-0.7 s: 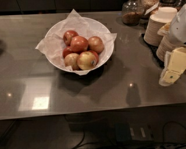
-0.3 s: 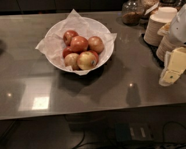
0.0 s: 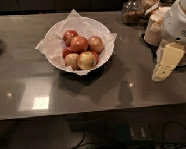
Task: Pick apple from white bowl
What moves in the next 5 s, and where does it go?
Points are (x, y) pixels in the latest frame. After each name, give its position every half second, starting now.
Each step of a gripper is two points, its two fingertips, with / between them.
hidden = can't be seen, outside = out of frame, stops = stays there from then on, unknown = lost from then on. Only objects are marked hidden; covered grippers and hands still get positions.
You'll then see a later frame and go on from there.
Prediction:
cream two-finger gripper: (156, 79)/(151, 29) (143, 69)/(137, 19) (131, 65)/(126, 17) (122, 66)/(118, 20) (107, 62)/(105, 23) (93, 56)/(93, 28) (88, 52)/(88, 29) (86, 51)/(85, 28) (82, 48)/(82, 28) (79, 46)/(79, 29) (77, 49)/(76, 30)

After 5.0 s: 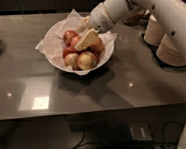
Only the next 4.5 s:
red apple: (79, 44) (79, 44) (79, 44) (79, 44) (79, 44) (79, 44) (79, 42) (77, 40) (79, 33) (81, 28)
cream two-finger gripper: (77, 49)/(76, 30) (76, 50)/(76, 32) (76, 51)/(76, 34) (76, 52)/(76, 36) (76, 52)/(76, 37) (76, 52)/(77, 38) (76, 51)/(76, 36) (75, 49)/(75, 33) (76, 44)/(76, 26) (78, 39)/(78, 20)

